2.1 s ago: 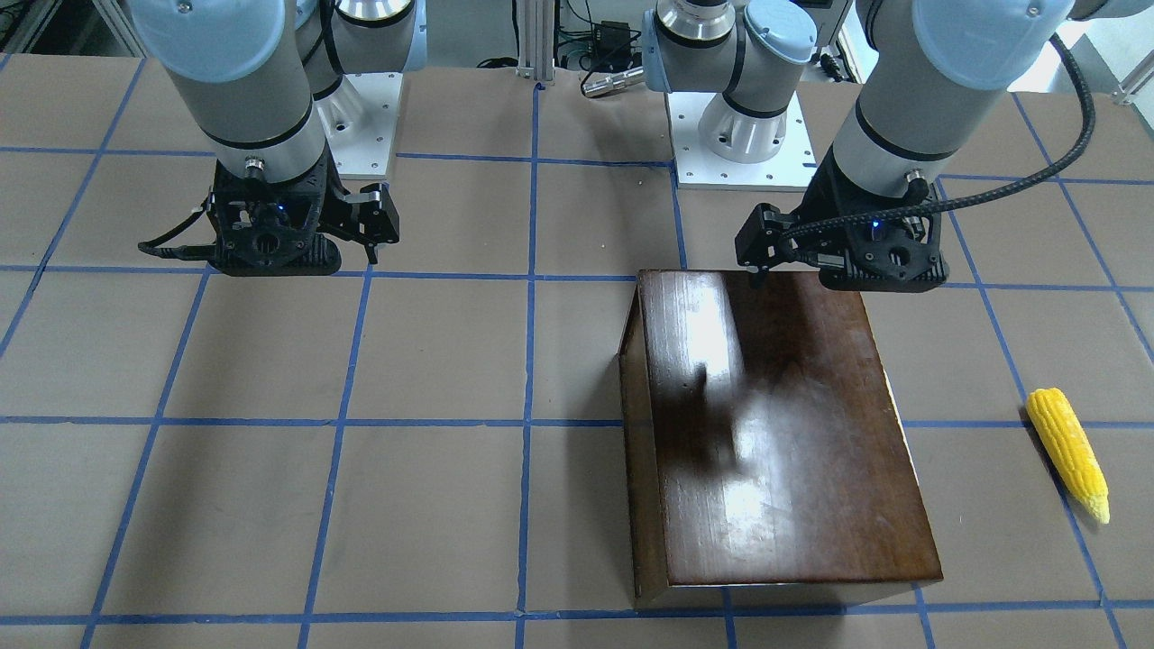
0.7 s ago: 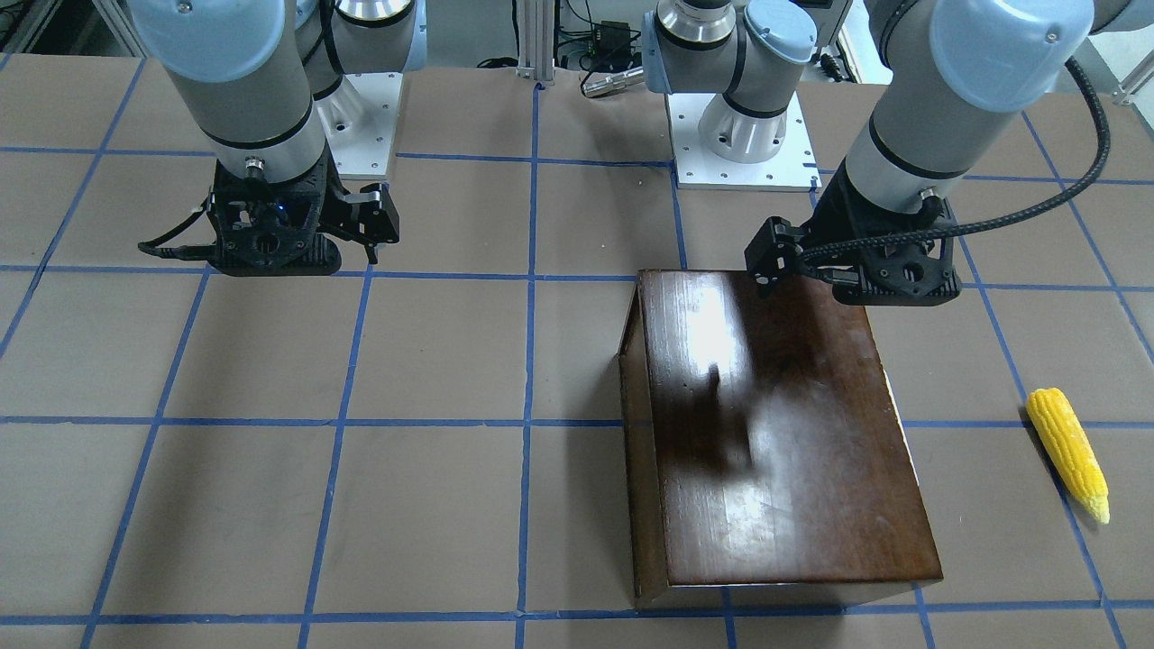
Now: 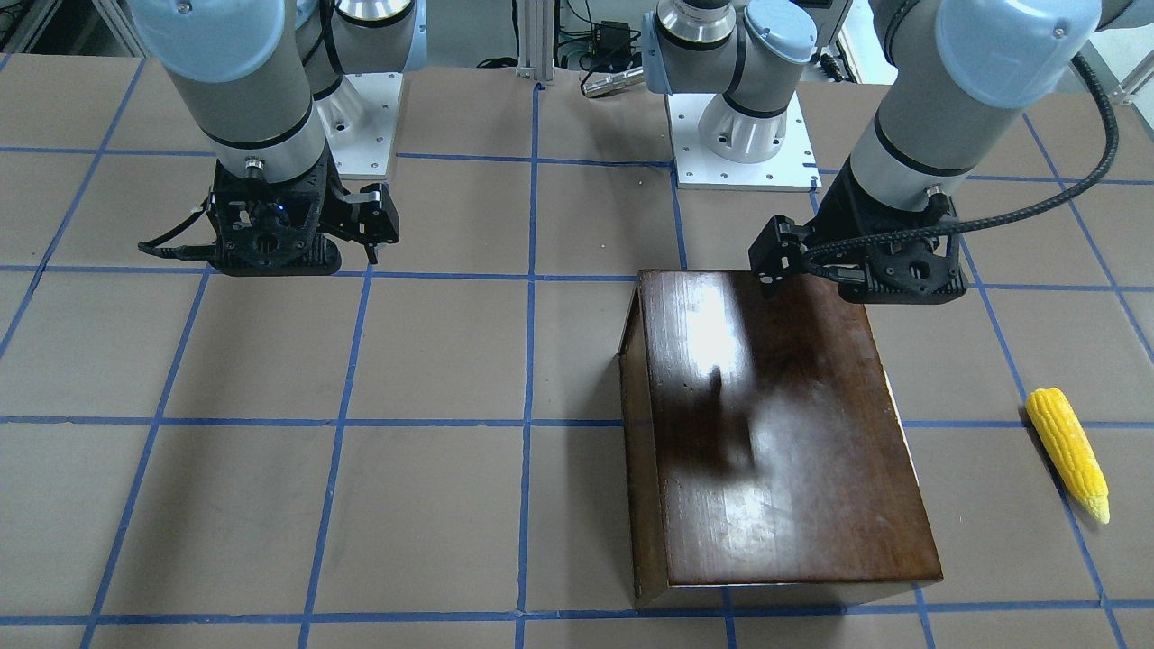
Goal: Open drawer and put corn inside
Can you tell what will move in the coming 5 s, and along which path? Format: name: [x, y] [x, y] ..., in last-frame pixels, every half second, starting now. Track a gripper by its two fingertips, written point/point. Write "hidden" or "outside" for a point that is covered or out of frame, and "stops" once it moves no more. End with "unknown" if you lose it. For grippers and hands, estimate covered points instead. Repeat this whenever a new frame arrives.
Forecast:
robot's left gripper: [849, 292]/[766, 292] [857, 292]/[774, 293] [860, 292]/[777, 294] [865, 292]/[782, 293] [886, 295]/[803, 299] [955, 302]/[877, 305] [1043, 320]/[970, 312] [1057, 369]/[994, 353] [1020, 412]/[966, 397] [971, 426]/[920, 415] [950, 433]/[901, 422]

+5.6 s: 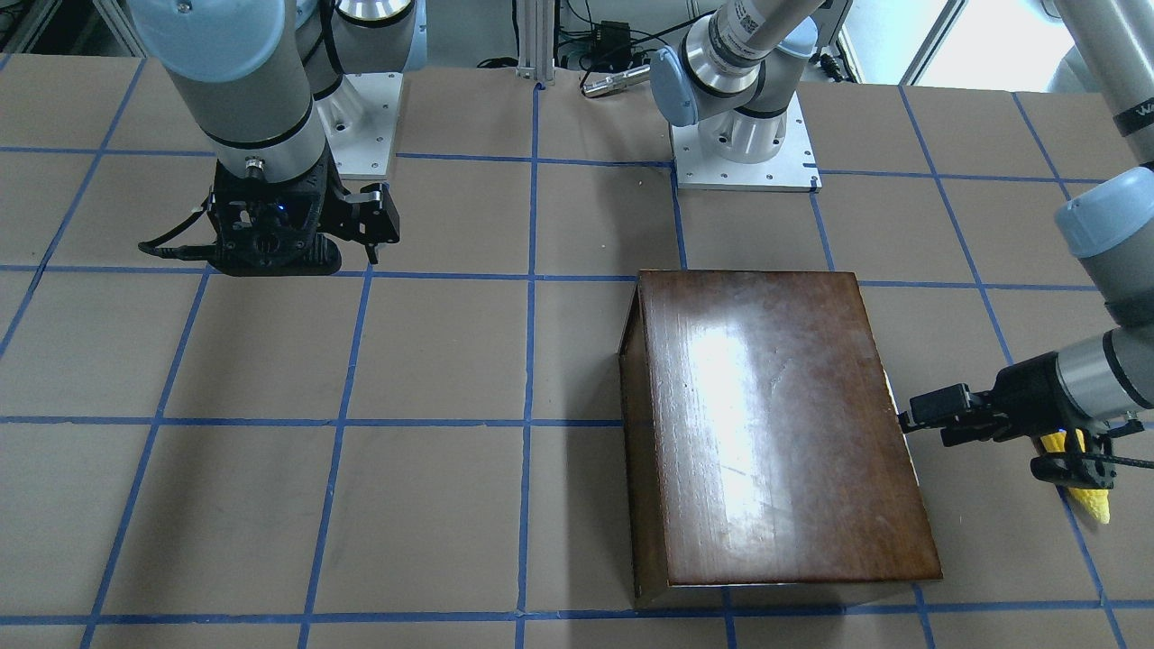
wooden drawer: [775, 438] [775, 438] [775, 438] [777, 438] [784, 438] [792, 438] [797, 438] [801, 438] [804, 438] [815, 438] [834, 438]
robot's left gripper: [937, 438]/[889, 428] [927, 442]/[882, 431] [919, 442]/[875, 432] [921, 441]/[876, 432] [932, 441]/[886, 432] [949, 442]/[899, 433] [960, 445]/[910, 437] [963, 446]/[913, 438] [969, 448]/[917, 438] [981, 444]/[930, 435] [1001, 439]/[950, 432]

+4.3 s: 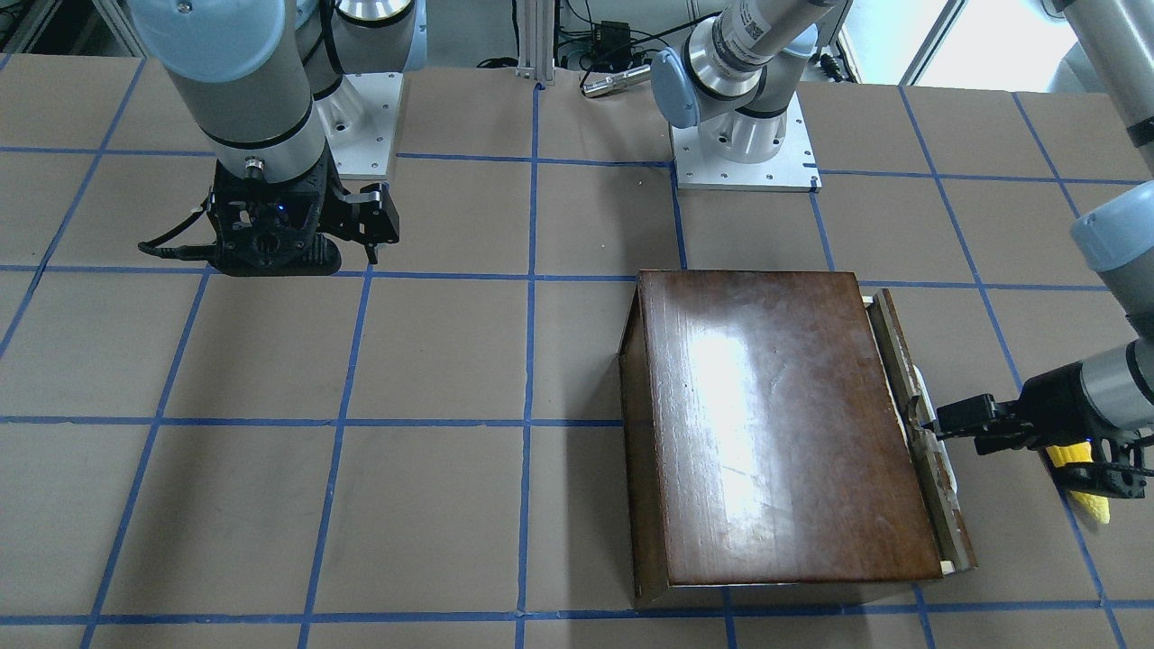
wooden drawer: [806, 438] [829, 438] [840, 438] [850, 438] [863, 438] [876, 438] stops
robot's left gripper: [973, 446]/[921, 437] [994, 439]/[943, 432] [1008, 440]/[956, 433] [1020, 444]/[965, 435] [1034, 447]/[977, 437] [1051, 441]/[995, 431] [1061, 440]/[1004, 430] [1090, 432]/[1030, 422] [1124, 411]/[1067, 409] [1117, 415]/[1061, 417] [1108, 421]/[1053, 425]

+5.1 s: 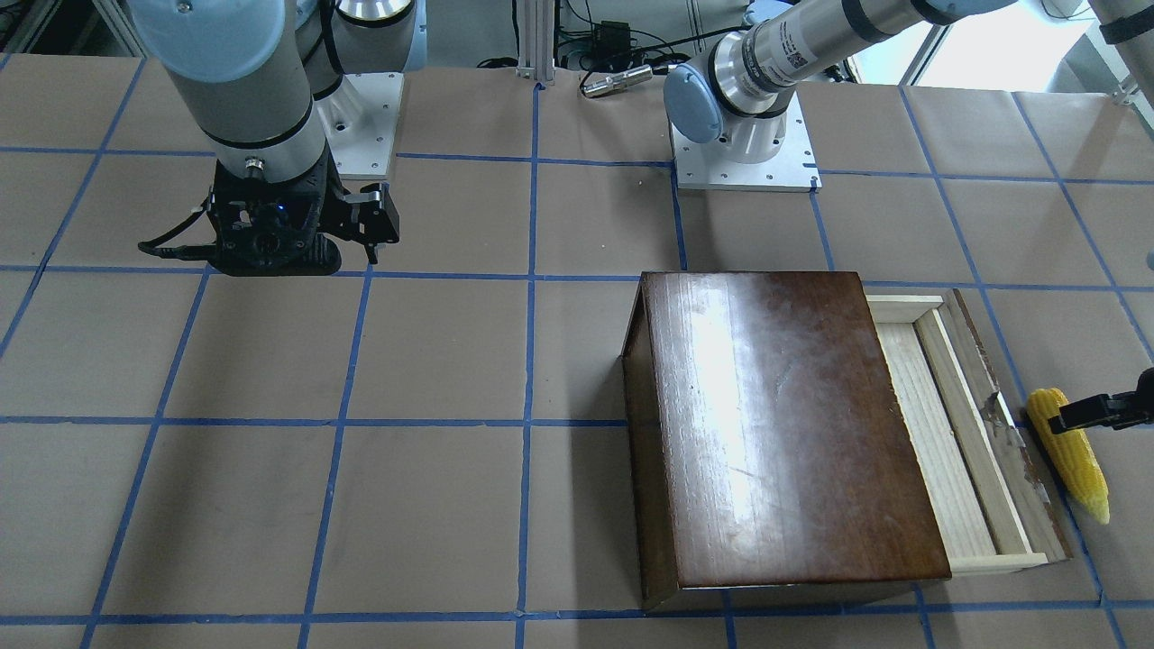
yellow corn cob: [1067, 452] [1067, 452] [1067, 452] [1083, 455] [1106, 441] [1132, 418] [1097, 418] [1037, 429] [978, 439] [953, 446] [935, 451]
robot's left gripper: [1108, 423]/[1052, 427] [1099, 429]/[1043, 433] [1085, 436]/[1033, 440] [1074, 441]/[1050, 443] [1116, 444]/[1087, 444] [1147, 416]/[1124, 414] [1100, 401]/[1077, 400] [1020, 409]/[999, 409] [970, 421]/[952, 420] [939, 428]/[922, 427] [928, 434]/[912, 433]

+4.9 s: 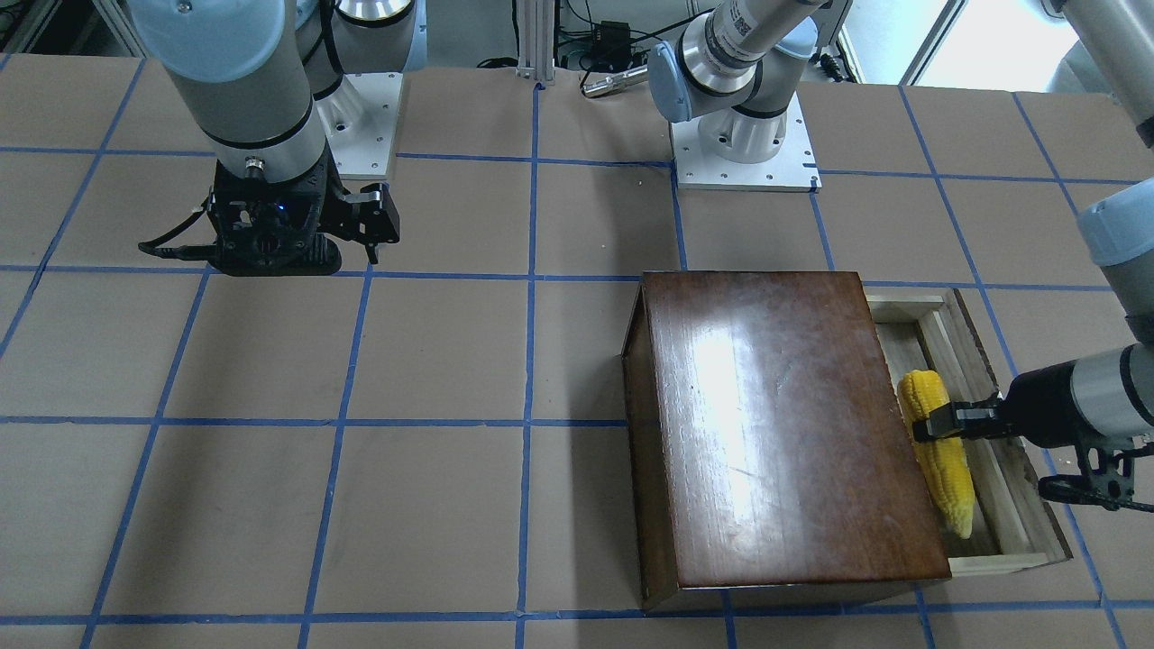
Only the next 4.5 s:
robot's left gripper: [930, 433]/[913, 432] [933, 436]/[902, 435] [955, 432]/[900, 431] [983, 415]/[923, 414] [1015, 392]/[938, 390] [922, 369]/[834, 366] [848, 334]/[761, 330] [826, 297]/[742, 293] [819, 265]/[738, 260] [818, 262]/[737, 258]

